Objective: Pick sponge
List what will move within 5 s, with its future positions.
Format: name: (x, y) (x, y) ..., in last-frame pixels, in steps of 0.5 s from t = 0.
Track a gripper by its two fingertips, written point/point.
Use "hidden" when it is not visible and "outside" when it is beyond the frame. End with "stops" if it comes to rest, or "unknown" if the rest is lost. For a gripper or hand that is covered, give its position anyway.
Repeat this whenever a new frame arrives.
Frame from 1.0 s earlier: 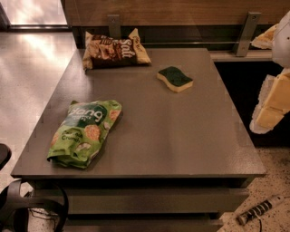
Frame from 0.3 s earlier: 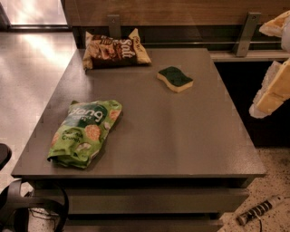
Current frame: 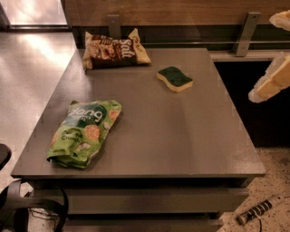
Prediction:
robot gripper: (252, 98)/(271, 20) (231, 86)/(259, 22) (219, 77)/(250, 28) (217, 78)/(248, 29) (208, 86)/(238, 42) (194, 97)/(223, 59) (182, 99)/(209, 65) (173, 97)/(197, 67) (167, 95)/(186, 73) (168, 91)/(182, 74) (168, 89)/(179, 75)

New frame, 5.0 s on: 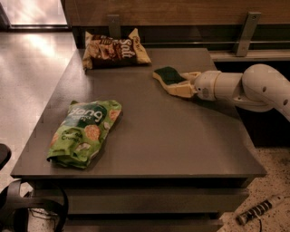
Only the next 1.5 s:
green and yellow sponge: (170, 78) (169, 77) (168, 64) (167, 52)
robot gripper: (168, 89)/(179, 75) (167, 88)/(179, 74) (166, 75)/(178, 60) (165, 63)/(178, 48)

